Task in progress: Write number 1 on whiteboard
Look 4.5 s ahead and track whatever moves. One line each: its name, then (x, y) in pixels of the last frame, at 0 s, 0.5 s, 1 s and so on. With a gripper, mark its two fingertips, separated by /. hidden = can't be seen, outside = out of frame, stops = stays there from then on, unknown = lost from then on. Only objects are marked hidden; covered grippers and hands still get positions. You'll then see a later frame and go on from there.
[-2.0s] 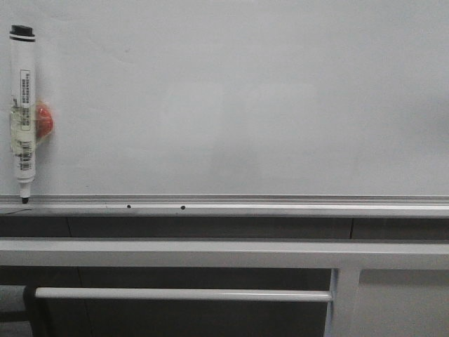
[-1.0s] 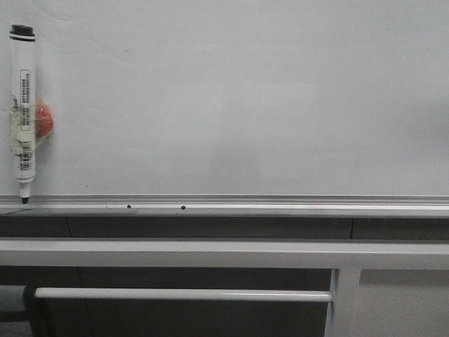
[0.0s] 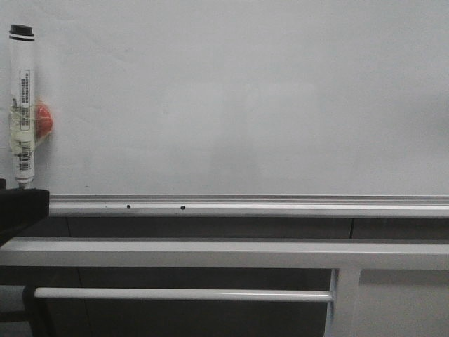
white marker with taped red magnet: (23, 114) (23, 114) (25, 115) (52, 125) (97, 163) (184, 189) (206, 181) (209, 166) (212, 150) (213, 149)
left gripper: (48, 202)/(5, 190) (50, 190)/(10, 181) (52, 179)/(16, 173) (72, 195)/(43, 185) (111, 242)/(84, 219) (175, 260)/(157, 229) (190, 246)/(174, 215) (190, 226)/(176, 196) (191, 205)/(177, 177) (195, 206)/(180, 176)
right gripper: outside outside outside outside outside (421, 151)/(425, 100) (365, 143)/(371, 105) (295, 133)/(303, 111) (224, 123)/(235, 117) (231, 114)/(240, 110)

